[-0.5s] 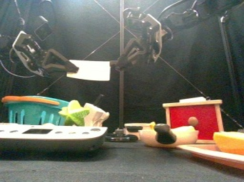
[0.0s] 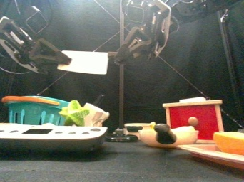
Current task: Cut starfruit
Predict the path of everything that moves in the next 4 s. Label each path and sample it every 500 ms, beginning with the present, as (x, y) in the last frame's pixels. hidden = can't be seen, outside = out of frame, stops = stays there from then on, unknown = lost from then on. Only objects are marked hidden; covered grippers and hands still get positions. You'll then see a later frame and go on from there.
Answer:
cleaver with dark handle: (87, 62) (82, 72) (78, 83) (78, 86) (79, 87) (79, 89) (77, 93) (78, 100) (78, 104)
robot's left gripper: (55, 54) (35, 65) (37, 78) (43, 77) (44, 78) (42, 82) (40, 86) (38, 89) (38, 102)
robot's right gripper: (125, 52) (120, 64) (119, 68) (119, 70) (119, 72) (119, 72) (119, 78) (120, 84) (122, 94)

